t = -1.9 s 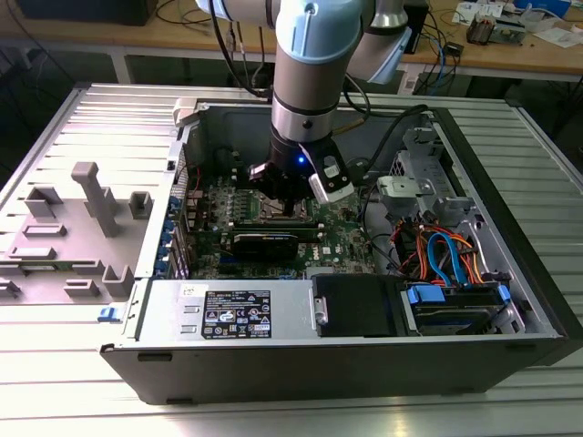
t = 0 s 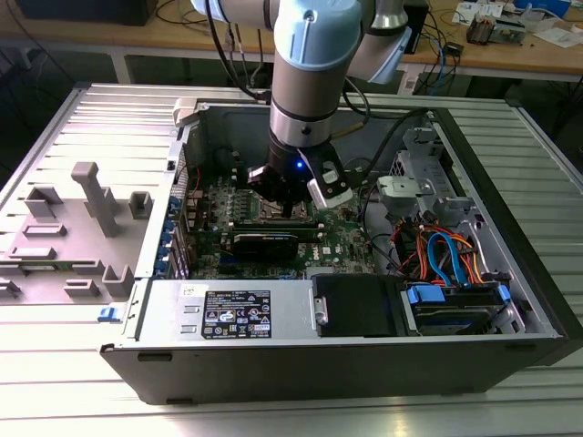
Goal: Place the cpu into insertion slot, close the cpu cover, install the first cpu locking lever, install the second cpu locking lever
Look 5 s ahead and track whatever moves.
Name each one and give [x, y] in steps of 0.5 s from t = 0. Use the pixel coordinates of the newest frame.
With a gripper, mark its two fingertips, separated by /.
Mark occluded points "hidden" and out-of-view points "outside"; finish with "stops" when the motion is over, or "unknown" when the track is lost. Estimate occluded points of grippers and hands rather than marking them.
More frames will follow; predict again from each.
gripper: [287, 212]/[286, 212] [286, 212]/[286, 212] [286, 212]/[286, 212] [286, 213]/[286, 213] [285, 213]/[285, 213] [281, 213]/[280, 213] [277, 214]/[276, 214] [270, 216]/[270, 216] [264, 217]/[264, 217] stops

